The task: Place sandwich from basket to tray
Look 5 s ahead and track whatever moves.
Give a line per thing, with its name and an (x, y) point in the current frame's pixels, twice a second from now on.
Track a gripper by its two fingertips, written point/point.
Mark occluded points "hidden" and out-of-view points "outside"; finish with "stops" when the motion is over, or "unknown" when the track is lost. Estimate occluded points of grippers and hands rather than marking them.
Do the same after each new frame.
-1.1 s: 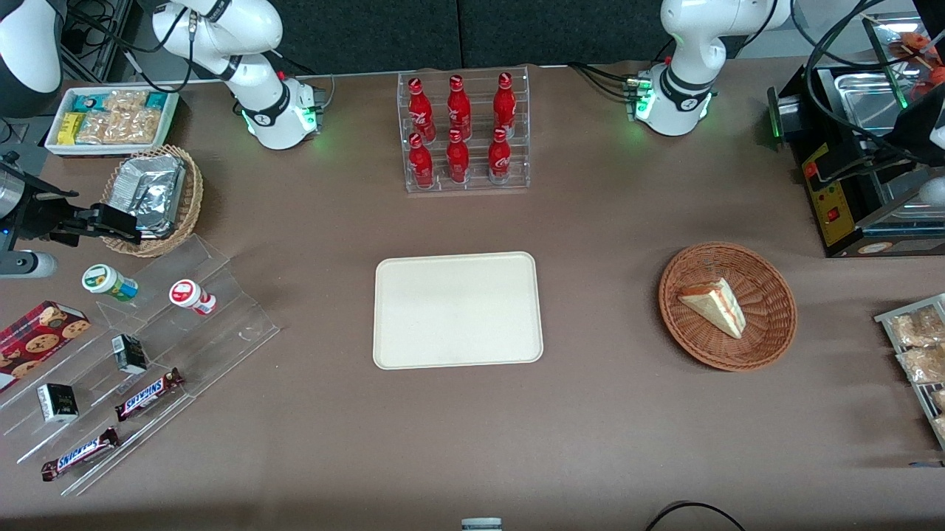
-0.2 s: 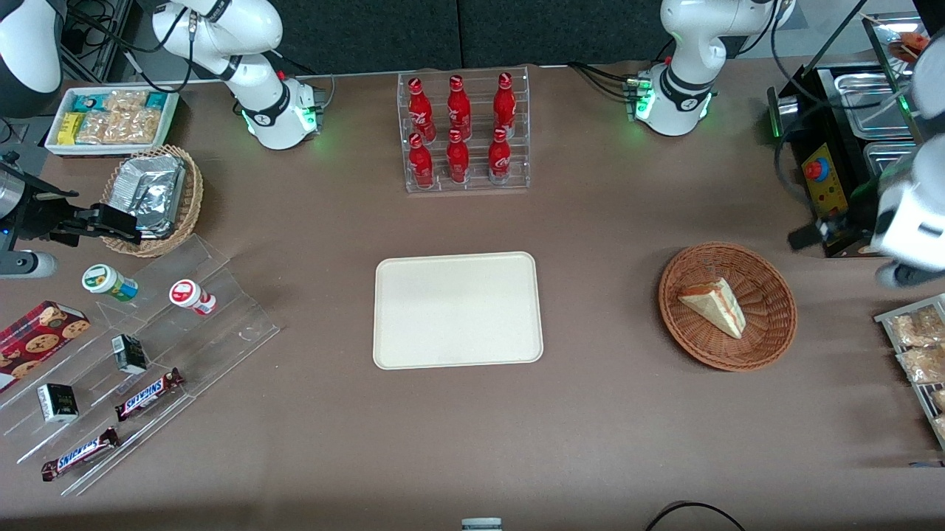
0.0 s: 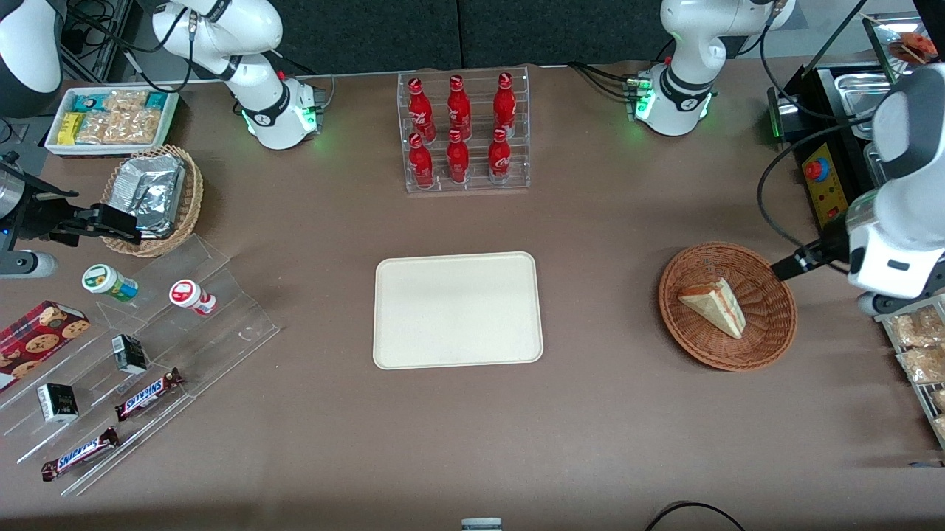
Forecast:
triangular sandwich: (715, 305) (715, 305) (715, 305) (715, 305) (715, 305) (715, 305) (715, 296) (673, 281) (596, 288) (547, 297) (523, 300)
gripper: (778, 270)/(825, 245) (738, 304)/(765, 271) (719, 300)/(737, 268) (717, 305)/(734, 275) (707, 310)/(724, 280) (705, 309)/(714, 292) (715, 286)/(719, 281) (671, 262)/(677, 257) (581, 263)/(588, 261) (524, 279)/(531, 278) (499, 283)/(506, 282)

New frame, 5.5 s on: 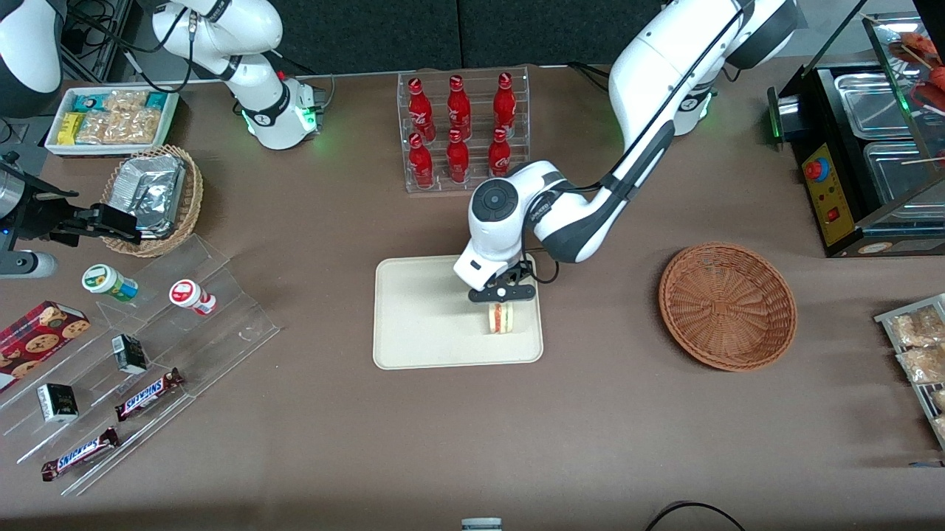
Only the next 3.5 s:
gripper: (498, 286)/(504, 285) (494, 288)/(501, 287) (485, 289)/(508, 287) (489, 293)/(530, 283) (564, 289)/(607, 265) (656, 280)/(704, 253) (753, 243)/(809, 223) (799, 210)/(862, 202)

